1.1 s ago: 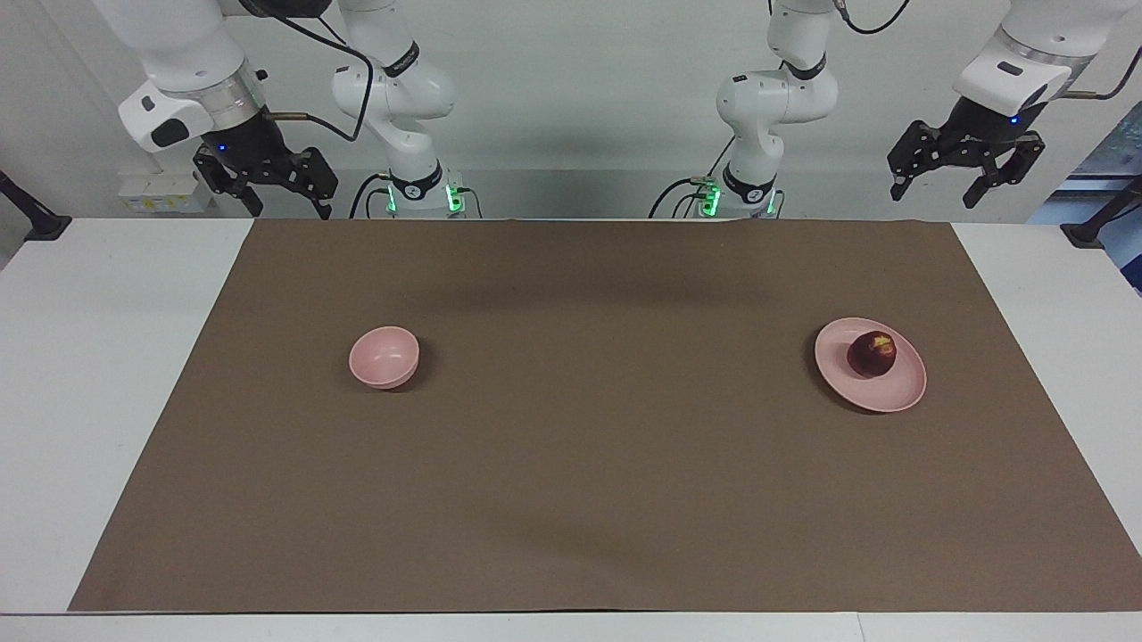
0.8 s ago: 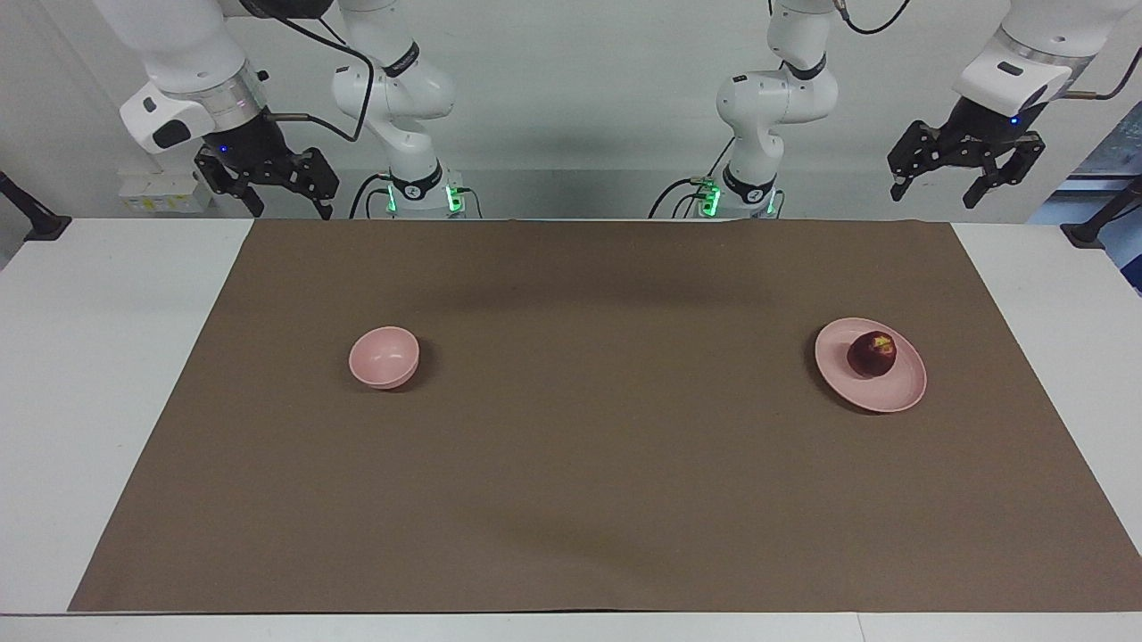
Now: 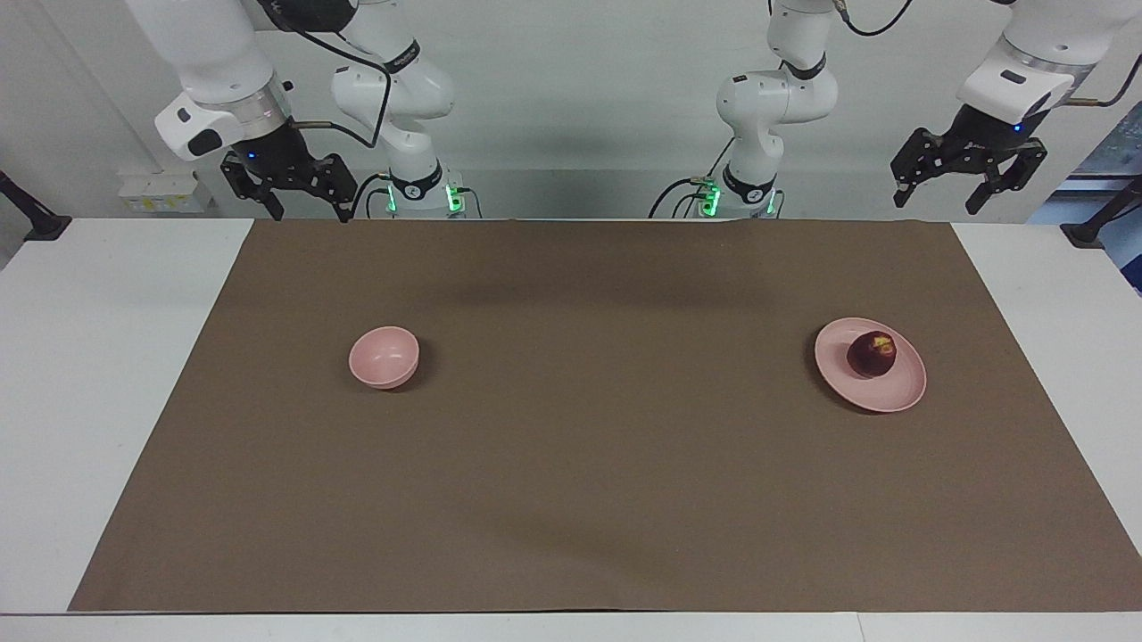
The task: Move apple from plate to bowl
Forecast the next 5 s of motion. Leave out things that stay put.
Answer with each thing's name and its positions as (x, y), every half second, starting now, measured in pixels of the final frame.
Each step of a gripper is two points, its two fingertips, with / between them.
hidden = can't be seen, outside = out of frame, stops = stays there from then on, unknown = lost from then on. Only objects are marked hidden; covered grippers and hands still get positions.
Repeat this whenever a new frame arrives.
dark red apple: (871, 353) (871, 353) (871, 353) (871, 353) (871, 353) (871, 353) (874, 356) (812, 345) (719, 330) (667, 320) (648, 316)
robot's left gripper: (902, 203)/(969, 209) (874, 260)/(935, 265) (886, 304)/(942, 308) (893, 320)/(949, 325) (871, 345)/(923, 351) (853, 353)/(899, 358) (868, 357)/(902, 360) (799, 341)/(831, 347) (710, 325)/(737, 333) (660, 314)/(686, 324) (635, 306)/(662, 317)
robot's right gripper: (283, 217)/(344, 219) (324, 254)/(382, 255) (406, 294)/(458, 298) (480, 308)/(527, 313) (528, 304)/(569, 311) (561, 305)/(595, 319) (577, 299)/(610, 315) (592, 300)/(623, 316) (598, 297)/(625, 318) (621, 300)/(640, 332) (633, 304)/(647, 338)

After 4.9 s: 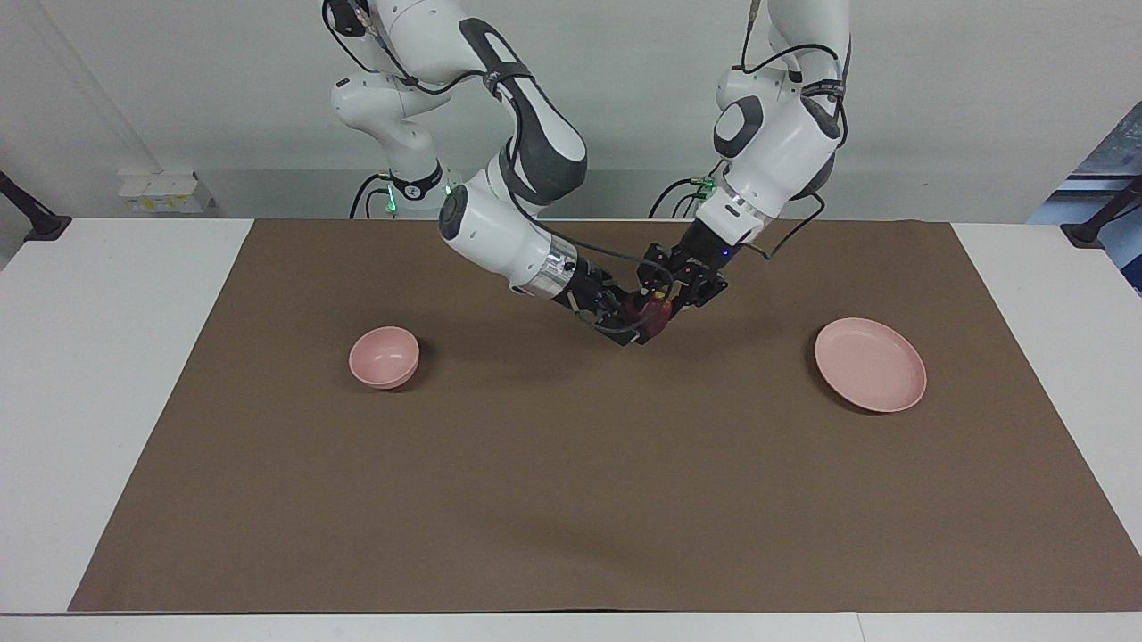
dark red apple: (648, 316) (648, 316) (644, 316) (625, 311) (580, 310) (508, 317) (446, 330) (411, 346) (384, 359) stops
robot's left gripper: (637, 307)/(664, 317) (637, 308)/(663, 318) (630, 297)/(672, 314) (665, 313)/(716, 329) (762, 329)/(822, 341) (860, 259)/(933, 269) (864, 204)/(935, 214) (860, 193)/(929, 198) (864, 194)/(930, 199) (871, 194)/(936, 199) (875, 195)/(941, 198)
robot's right gripper: (631, 303)/(646, 338) (637, 307)/(649, 334) (634, 311)/(645, 337) (612, 311)/(631, 333) (566, 309)/(597, 320) (491, 319)/(531, 321) (420, 336)/(461, 334) (359, 352)/(398, 347) (367, 365)/(407, 360) (329, 343)/(385, 339) (276, 289)/(338, 291)

